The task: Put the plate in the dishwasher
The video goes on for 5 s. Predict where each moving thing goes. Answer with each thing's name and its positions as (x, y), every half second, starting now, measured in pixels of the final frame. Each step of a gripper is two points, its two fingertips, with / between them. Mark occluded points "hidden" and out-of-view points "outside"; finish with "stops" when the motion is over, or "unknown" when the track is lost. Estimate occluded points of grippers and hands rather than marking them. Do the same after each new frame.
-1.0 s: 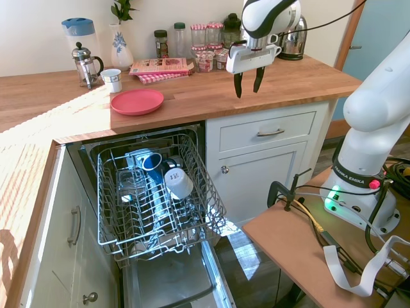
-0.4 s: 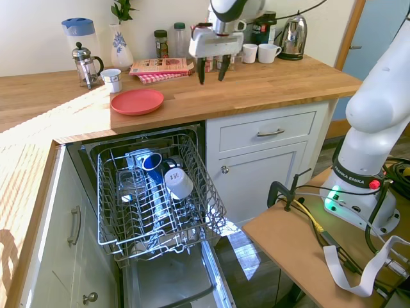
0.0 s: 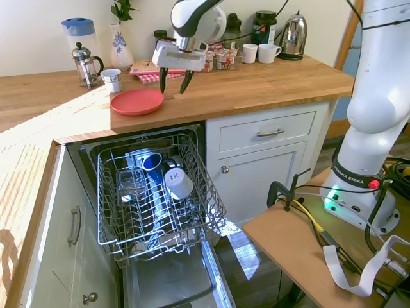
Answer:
red plate: (137, 102) (137, 102) (137, 102) (136, 103) (135, 104) (130, 105) (111, 136) (123, 165) (133, 183) (141, 198) (150, 214)
robot gripper: (162, 93)/(181, 94) (151, 96)/(170, 99) (145, 99)/(163, 101) (151, 101)/(161, 100) (154, 101)/(159, 100) (150, 97)/(152, 96) (127, 113)/(130, 111) (122, 142)/(125, 139) (125, 165)/(127, 162) (128, 185)/(130, 182) (132, 206)/(133, 203)

